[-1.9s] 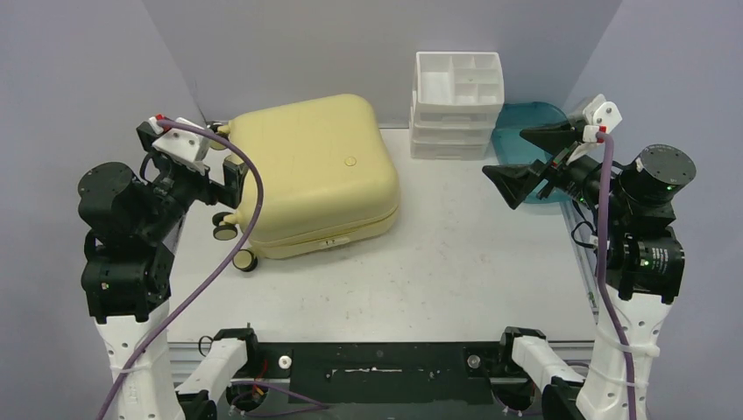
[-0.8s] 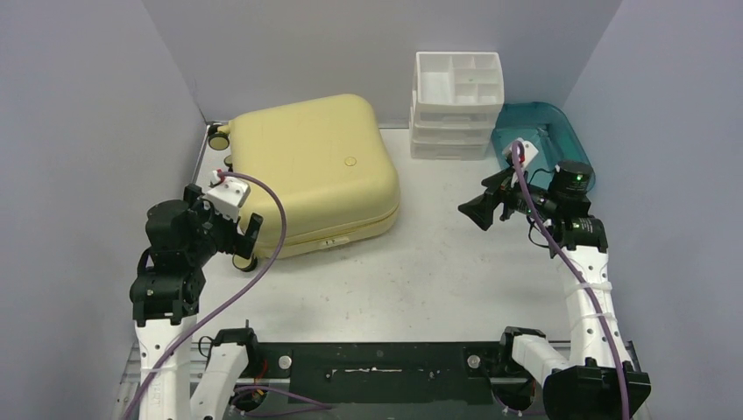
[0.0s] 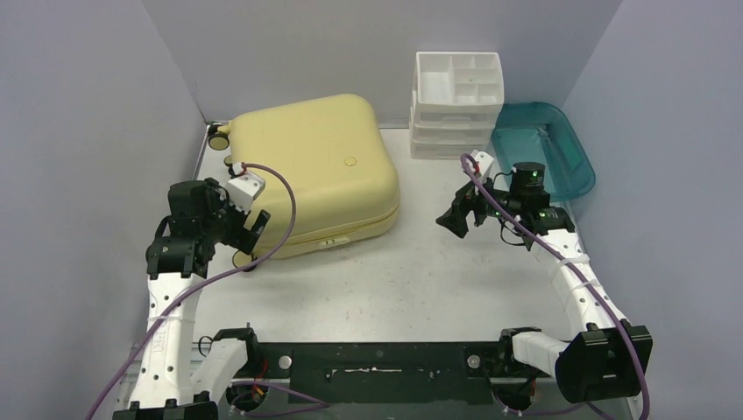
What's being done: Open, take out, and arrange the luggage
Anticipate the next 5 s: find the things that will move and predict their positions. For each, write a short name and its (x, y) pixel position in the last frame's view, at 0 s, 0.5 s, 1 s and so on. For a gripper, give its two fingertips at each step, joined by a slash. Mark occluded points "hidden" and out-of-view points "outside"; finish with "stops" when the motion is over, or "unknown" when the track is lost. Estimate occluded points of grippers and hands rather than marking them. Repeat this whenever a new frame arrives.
robot's left gripper: (225, 210)/(258, 230) (233, 214)/(260, 235) (240, 216)/(258, 232) (248, 217)/(261, 227) (282, 221)/(294, 234) (301, 225)/(316, 249) (264, 181)/(295, 206) (178, 173)/(216, 179) (201, 158)/(230, 173) (215, 170)/(236, 184) (223, 170)/(231, 176)
robot's right gripper: (438, 218)/(455, 194) (437, 219)/(454, 195) (437, 220)/(454, 196) (428, 220)/(446, 197) (402, 198)/(422, 178) (390, 182)/(410, 163) (421, 204)/(439, 179) (429, 222)/(448, 198) (428, 226)/(446, 202) (428, 227)/(446, 203) (413, 230)/(429, 205)

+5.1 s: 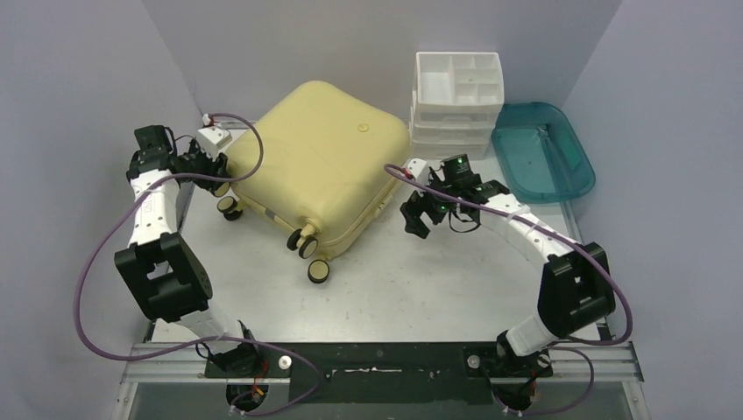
yellow hard-shell suitcase: (316, 173) (310, 174) (316, 173) (325, 173) (331, 171) (345, 168) stops
robot's left gripper: (223, 171)/(231, 177) (226, 195)/(234, 202) (245, 216)/(260, 230) (250, 206)/(280, 227) (223, 209)/(258, 221) (220, 204)/(256, 214) (191, 186)/(229, 186) (199, 178)/(235, 179) (224, 207)/(256, 215) (273, 227)/(295, 251) (290, 232)/(306, 255)
robot's right gripper: (408, 227)/(424, 203) (383, 182)/(403, 163) (391, 170)/(413, 149) (377, 205)/(394, 172) (392, 211)/(415, 184) (433, 187)/(461, 168) (427, 173)/(456, 151) (424, 115)/(430, 112) (402, 115)/(402, 115) (360, 125)/(363, 121) (435, 182)/(459, 158)

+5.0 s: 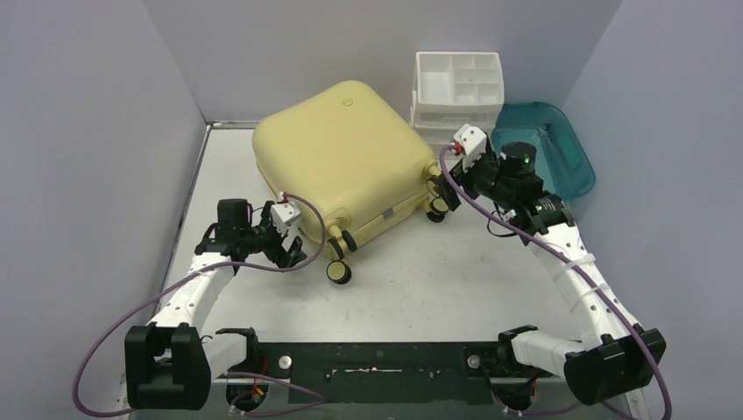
yellow hard-shell suitcase: (345, 168) (345, 168) (344, 167) (328, 174) (322, 177) (322, 177) (322, 176) (322, 171) (321, 171) (313, 170) (297, 167)
robot's left gripper: (290, 231)/(307, 254) (299, 230)/(306, 239) (307, 238)/(307, 238) (324, 255)/(324, 255) (335, 252)/(341, 275) (266, 198)/(294, 217) (204, 213)/(241, 217) (173, 177)/(212, 175) (179, 178)/(217, 177) (183, 173)/(218, 170) (201, 203)/(236, 205)
robot's right gripper: (436, 185)/(460, 162) (438, 213)/(458, 192) (429, 205)/(450, 188) (414, 182)/(436, 168) (403, 173)/(425, 156) (396, 217)/(410, 182) (393, 243)/(405, 210) (412, 217)/(428, 203) (413, 156)/(432, 139) (394, 166)/(399, 163) (346, 169)/(361, 155)

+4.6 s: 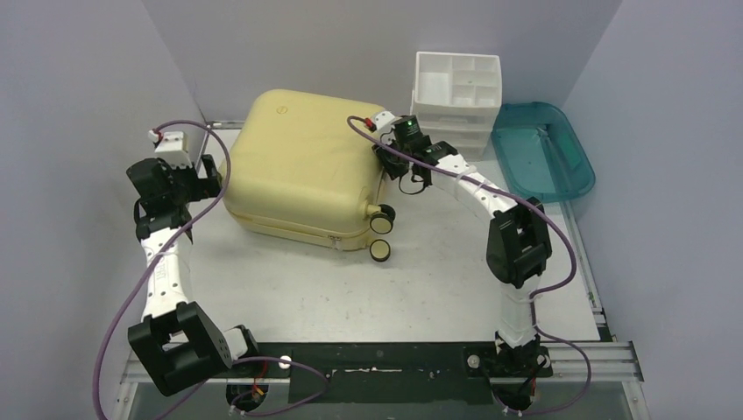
yellow hard-shell suitcase: (311, 169) (292, 166) (272, 163) (271, 162) (272, 162) (275, 158) (279, 153) (283, 151) stops
robot's left gripper: (186, 178)/(221, 175) (208, 212)/(242, 215) (214, 218)/(248, 222) (216, 221)/(249, 224) (214, 221)/(247, 225) (212, 223)/(245, 226) (210, 227)/(242, 230) stops
robot's right gripper: (386, 169)/(391, 165) (343, 173)/(362, 155) (335, 225)/(345, 187) (353, 212)/(371, 183) (362, 194)/(380, 164) (331, 228)/(342, 195) (346, 207)/(368, 185) (369, 199)/(392, 177) (350, 242)/(365, 217) (338, 226)/(351, 209) (334, 214)/(343, 204)

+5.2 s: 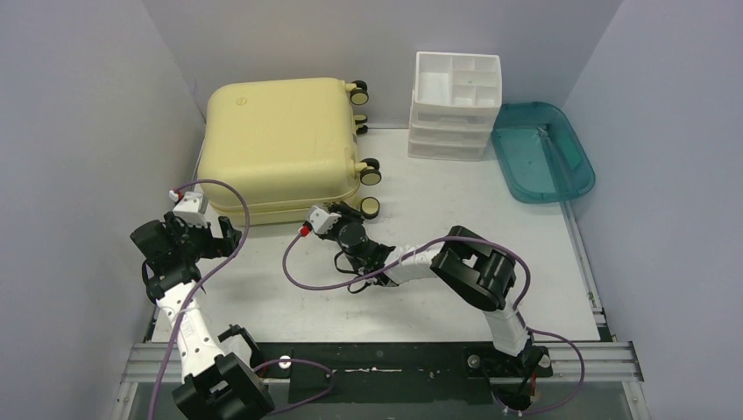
robot's left gripper: (208, 228)/(240, 231) (207, 229)/(240, 231) (203, 223)/(236, 226) (237, 165)/(271, 177) (259, 145)/(291, 157) (249, 144)/(282, 155) (258, 153)/(290, 169) (255, 174)/(287, 193) (252, 204)/(283, 223) (245, 207)/(278, 226) (253, 168)/(285, 186)
robot's right gripper: (336, 209)/(342, 202) (334, 207)/(335, 206) (348, 203)/(348, 202) (355, 202)/(356, 201) (367, 196)/(368, 195) (408, 181)/(409, 181) (392, 187)/(405, 179) (375, 173)/(383, 159) (368, 192)/(370, 185) (372, 240)/(384, 211) (347, 245)/(363, 221)

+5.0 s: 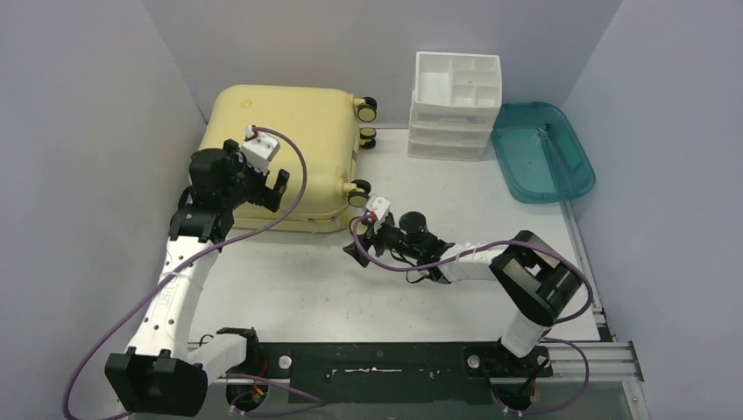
robot's left gripper: (253, 167)/(285, 185) (260, 162)/(291, 180) (255, 166)/(286, 184) (256, 173)/(287, 190) (253, 173)/(285, 188) (246, 173)/(278, 186) (246, 175)/(278, 187) (244, 175)/(276, 187) (245, 175)/(277, 187) (277, 150)/(305, 170) (344, 163)/(359, 193)
robot's right gripper: (346, 245)/(362, 221) (336, 218)/(352, 203) (335, 221)/(349, 207) (333, 228)/(346, 213) (334, 234)/(345, 222) (333, 230)/(339, 224) (332, 230)/(335, 227) (329, 229)/(332, 227) (329, 228)/(329, 228) (344, 219)/(344, 219) (343, 221)/(343, 221)

